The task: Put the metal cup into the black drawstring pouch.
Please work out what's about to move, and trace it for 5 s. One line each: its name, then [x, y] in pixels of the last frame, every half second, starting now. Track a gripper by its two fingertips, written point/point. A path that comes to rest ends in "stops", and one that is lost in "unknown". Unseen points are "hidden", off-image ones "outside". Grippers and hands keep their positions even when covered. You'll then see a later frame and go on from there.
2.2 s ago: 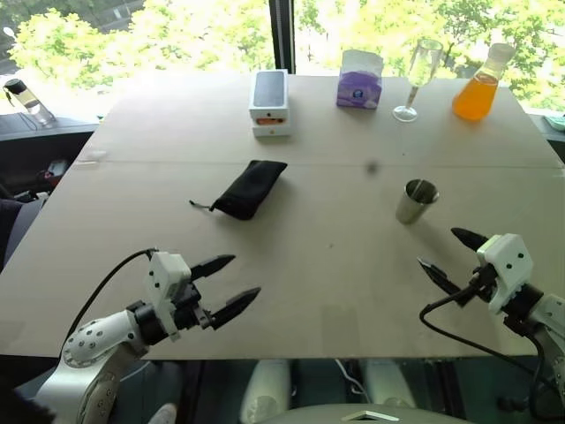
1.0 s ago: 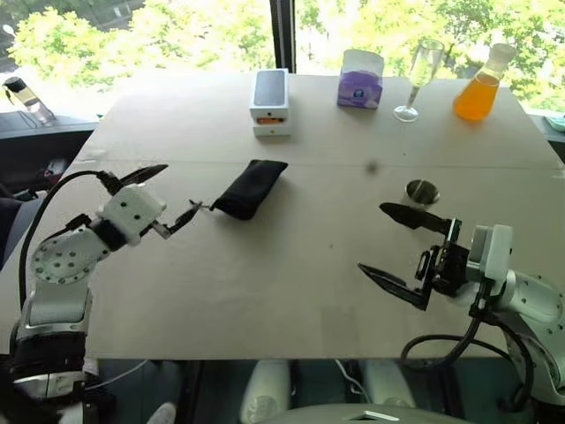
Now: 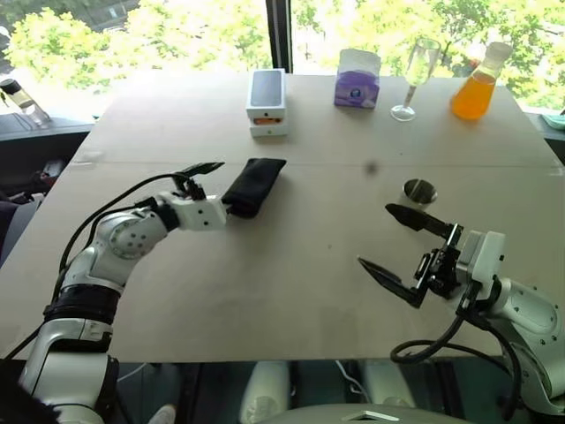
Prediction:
black drawstring pouch: [253, 188] [258, 189] [262, 191] [286, 220] [301, 219] [316, 217] [323, 217] [323, 217] [325, 214] [329, 206] [323, 203]
metal cup: [416, 201] [416, 201] [416, 201] [416, 201] [416, 201] [416, 201] [416, 201] [417, 199] [401, 203] [365, 218] [349, 220]
left gripper: [224, 163]/[237, 205] [236, 179]/[244, 205] [252, 195]/[254, 204] [286, 225]/[287, 232] [307, 221]/[308, 228] [328, 216]/[329, 223] [337, 215]/[338, 222] [337, 216]/[338, 223] [339, 214]/[340, 221] [343, 208]/[344, 215] [338, 204]/[339, 211]
right gripper: [385, 206]/[358, 258] [385, 203]/[355, 253] [382, 202]/[353, 251] [385, 210]/[357, 255] [397, 199]/[371, 234] [408, 189]/[385, 214] [411, 188]/[397, 205] [410, 191]/[402, 203] [394, 196]/[386, 207] [364, 211]/[357, 219] [350, 213]/[343, 219]

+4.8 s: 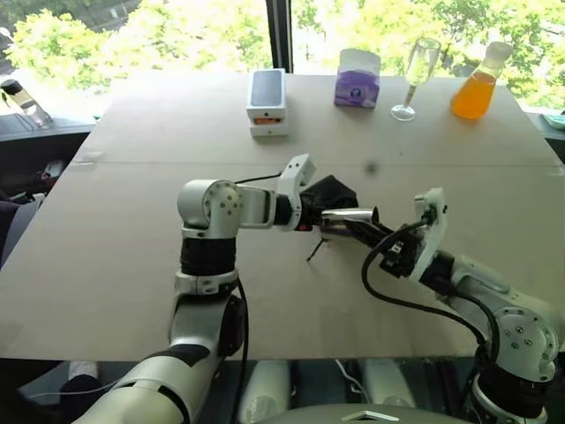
black drawstring pouch: [327, 202] [316, 204] [308, 208] [315, 206] [318, 202] [322, 198] [323, 194] [325, 197] [328, 201] [325, 201] [318, 207]
metal cup: [349, 222] [350, 218] [350, 215] [349, 215] [345, 216] [336, 208] hidden hidden hidden hidden hidden
left gripper: [341, 205]/[342, 212] [333, 203]/[334, 211] [327, 203]/[328, 210] [334, 194]/[335, 200] [335, 184]/[338, 189] [347, 177]/[351, 181] [353, 184]/[356, 188] [353, 185]/[355, 191] [357, 182]/[359, 186] [351, 183]/[354, 188] [340, 195]/[342, 201]
right gripper: [350, 215]/[343, 221] [350, 210]/[343, 215] [350, 206]/[343, 211] [346, 203]/[339, 209] [341, 201]/[334, 206] [333, 194]/[327, 199] [328, 194]/[323, 201] [323, 194]/[318, 202] [318, 194]/[316, 214] [313, 193]/[310, 209] [305, 200]/[301, 210]

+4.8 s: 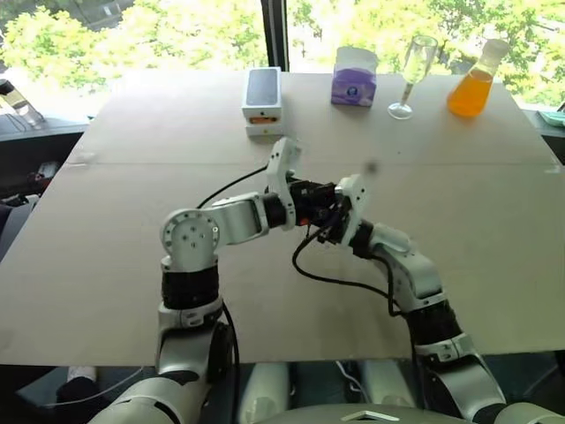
black drawstring pouch: [318, 206] [318, 208] [324, 205] [329, 201] [334, 200] [337, 199] [340, 198] [340, 198] [331, 201] [325, 202] [329, 198]
left gripper: [340, 190]/[343, 196] [339, 201]/[342, 208] [344, 196]/[347, 202] [349, 190]/[352, 197] [352, 186]/[354, 193] [354, 184]/[357, 192] [356, 183]/[359, 190] [354, 183]/[357, 190] [330, 191]/[339, 201] [308, 208]/[318, 220] [310, 223]/[318, 240]
right gripper: [305, 196]/[301, 207] [305, 205]/[301, 215] [317, 201]/[312, 213] [328, 197]/[323, 211] [346, 196]/[339, 212] [350, 206]/[345, 219] [354, 217]/[350, 226] [359, 223]/[355, 229] [360, 225]/[357, 230] [362, 228]/[358, 233] [371, 216]/[368, 221]

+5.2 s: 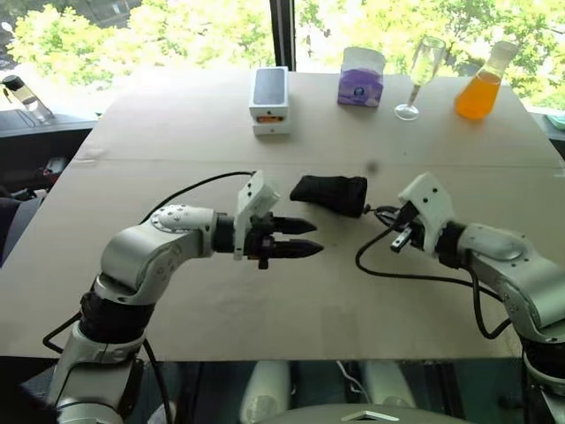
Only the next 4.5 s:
black drawstring pouch: [332, 194] [348, 194] [351, 193] [354, 193] [354, 189] [343, 186] [329, 195] stops
left gripper: [317, 228]/[324, 247] [358, 185]/[365, 205] [381, 174]/[390, 194] [388, 180]/[390, 187] [388, 175]/[390, 182] [371, 174]/[373, 180] [334, 205]/[338, 211] [292, 215]/[302, 222] [250, 224]/[265, 232] [221, 234]/[240, 244]
right gripper: [377, 208]/[373, 213] [392, 176]/[387, 183] [390, 175]/[385, 182] [389, 174]/[387, 182] [396, 142]/[393, 149] [451, 88]/[447, 96] [503, 78]/[496, 89] [488, 136]/[471, 153] [473, 195]/[446, 218] [467, 231]/[434, 257]

